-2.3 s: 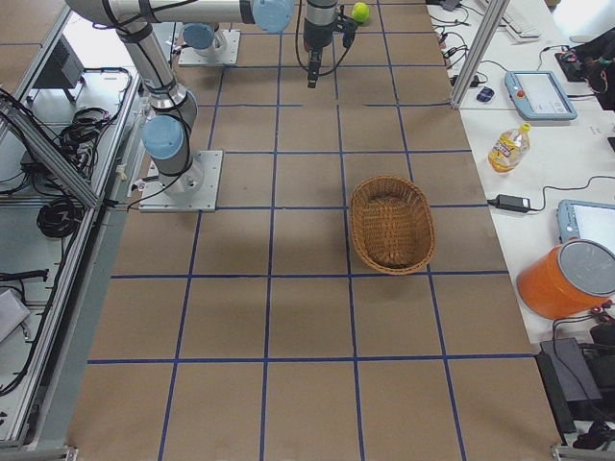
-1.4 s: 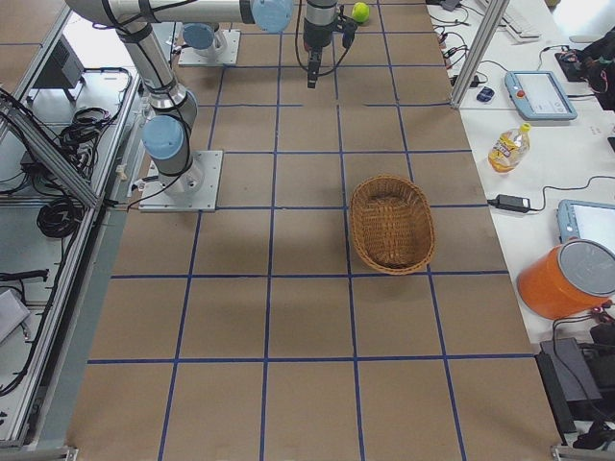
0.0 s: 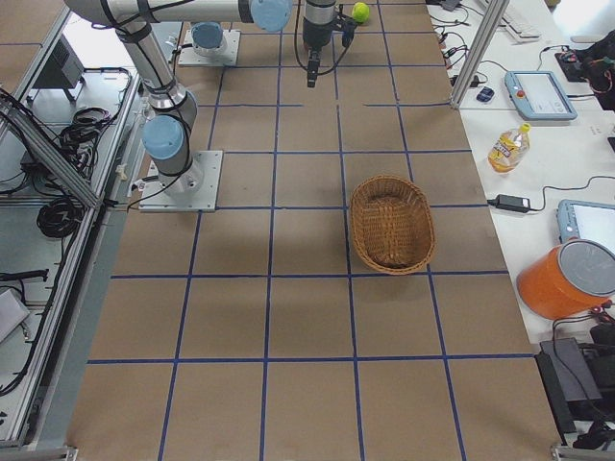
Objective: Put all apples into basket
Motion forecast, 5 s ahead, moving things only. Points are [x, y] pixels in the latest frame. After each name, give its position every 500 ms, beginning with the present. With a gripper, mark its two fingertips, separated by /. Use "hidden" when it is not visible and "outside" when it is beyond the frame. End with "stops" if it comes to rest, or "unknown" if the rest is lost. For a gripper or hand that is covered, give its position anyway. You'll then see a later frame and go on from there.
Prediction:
red apple: hidden hidden hidden hidden hidden [330, 69] [335, 87] [338, 93] stops
robot's left gripper: [316, 12]/[314, 22] [314, 25]/[313, 35] [317, 32]/[315, 42] [315, 36]/[314, 45] [325, 34]/[326, 42] [333, 63]/[336, 71] [335, 79]/[338, 87] [345, 52]/[351, 61] [345, 3]/[344, 12] outside outside/[323, 5]
robot's right gripper: [314, 67]/[311, 86] [314, 67]/[311, 86] [315, 67]/[312, 86] [315, 67]/[312, 86] [315, 67]/[312, 87] [315, 69]/[312, 88] [316, 71]/[313, 91] [318, 84]/[315, 103] [334, 83]/[329, 101] [338, 74]/[332, 91] [335, 73]/[329, 89]

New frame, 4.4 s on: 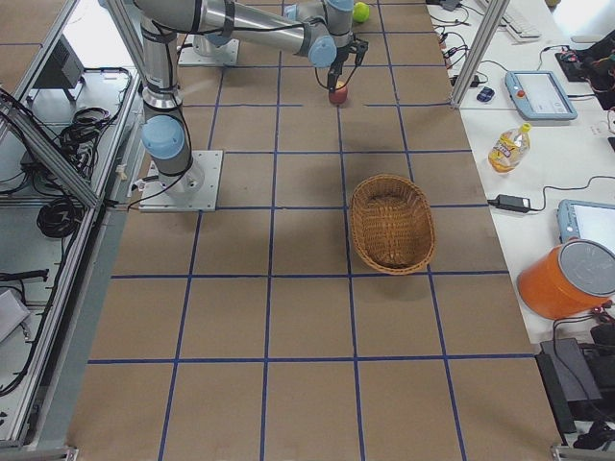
red apple: [338, 93] [338, 93] [338, 93] [338, 93] [348, 102] [358, 112] [368, 121] [378, 167] [388, 212] [393, 217] [398, 222]
dark purple apple: hidden hidden hidden [317, 13] hidden hidden hidden hidden [342, 93] stops
robot's left gripper: outside outside/[325, 2] [320, 6]/[320, 14] [317, 11]/[316, 20] [321, 7]/[319, 15] [328, 24]/[328, 34] [331, 58]/[335, 67] [334, 79]/[338, 88] [339, 71]/[343, 81] [349, 18]/[351, 27] outside
robot's right gripper: [339, 75]/[332, 92] [335, 73]/[329, 89] [337, 77]/[332, 92] [338, 82]/[332, 97] [337, 84]/[334, 96] [348, 85]/[346, 98] [367, 113]/[366, 128] [377, 160]/[377, 177] [384, 198]/[387, 216] [386, 206]/[389, 224] [388, 196]/[391, 219]

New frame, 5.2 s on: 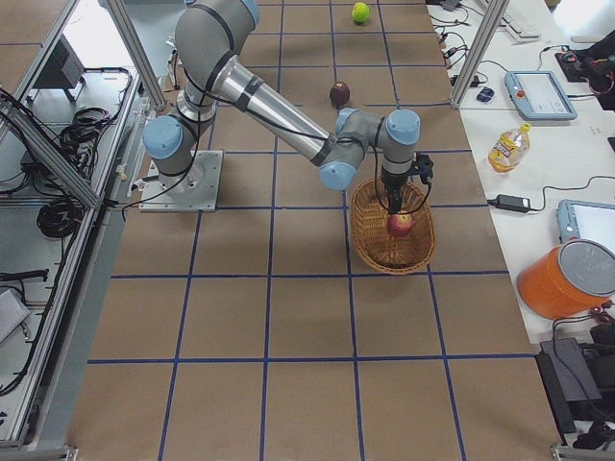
dark purple apple: [339, 94] hidden hidden hidden [339, 94] [339, 94] [345, 92] [356, 87] [370, 112] [387, 157] [394, 187]
robot's left gripper: outside outside/[364, 1] outside/[362, 9] [361, 6]/[360, 15] [361, 6]/[359, 15] [361, 5]/[359, 14] [360, 7]/[358, 15] [358, 6]/[356, 14] [356, 4]/[353, 12] [355, 3]/[352, 11] outside/[354, 6]
robot's right gripper: [388, 185]/[391, 208] [386, 128]/[386, 149] [369, 89]/[366, 108] [351, 77]/[347, 93] [343, 80]/[339, 96] [341, 81]/[338, 98] [342, 88]/[339, 103] [353, 81]/[349, 95] [382, 98]/[377, 113] [394, 152]/[392, 171] [393, 203]/[393, 225]

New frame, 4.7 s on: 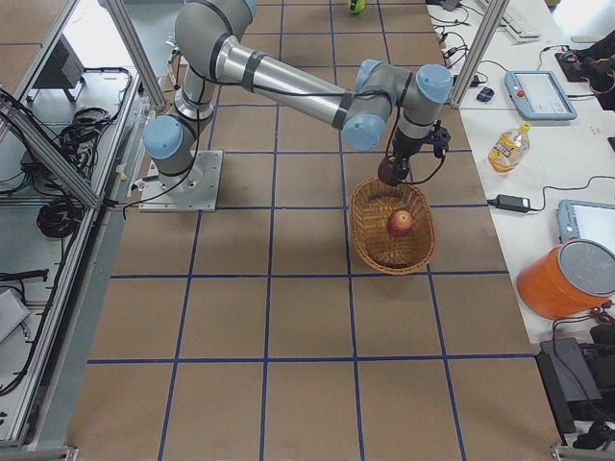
dark purple apple: [392, 171] [395, 195] [397, 219] [400, 243] stops
green apple: [357, 4] [361, 6] [365, 8] [370, 11] hidden hidden hidden hidden [356, 106] stops
robot's left gripper: [355, 2]/[352, 10] outside/[355, 4] outside/[358, 1] [367, 8]/[365, 16] [365, 40]/[367, 50] [355, 72]/[357, 83] [348, 84]/[351, 95] [355, 64]/[358, 75] [354, 4]/[355, 14] outside outside
robot's right gripper: [393, 169]/[393, 190] [393, 215]/[394, 237] [392, 226]/[393, 248] [397, 228]/[397, 253] [395, 221]/[395, 247] [385, 177]/[385, 203] [380, 136]/[376, 158] [375, 125]/[368, 146] [374, 105]/[370, 125] [373, 91]/[371, 109] [369, 88]/[366, 105]

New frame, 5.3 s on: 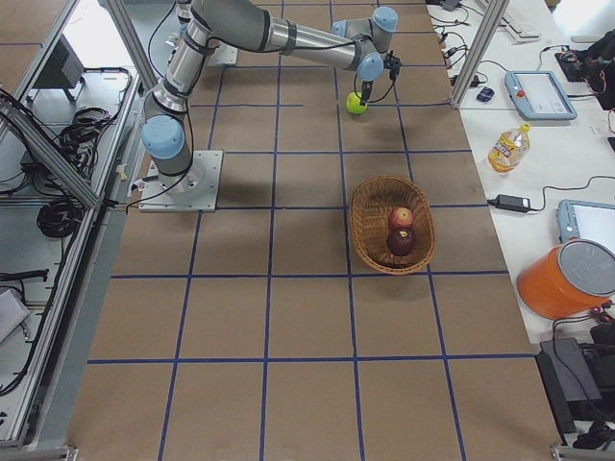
green apple: [357, 104] [358, 103] [359, 101] [367, 110] [382, 128] [395, 146] [391, 173] [388, 197] stops
robot's right gripper: [364, 88]/[361, 104] [359, 93]/[357, 109] [356, 98]/[354, 113] [367, 91]/[365, 107] [390, 122]/[388, 139] [397, 165]/[396, 185] [391, 180]/[390, 199] [389, 192]/[386, 213] [385, 161]/[381, 183] [358, 108]/[351, 130] [338, 75]/[334, 93]

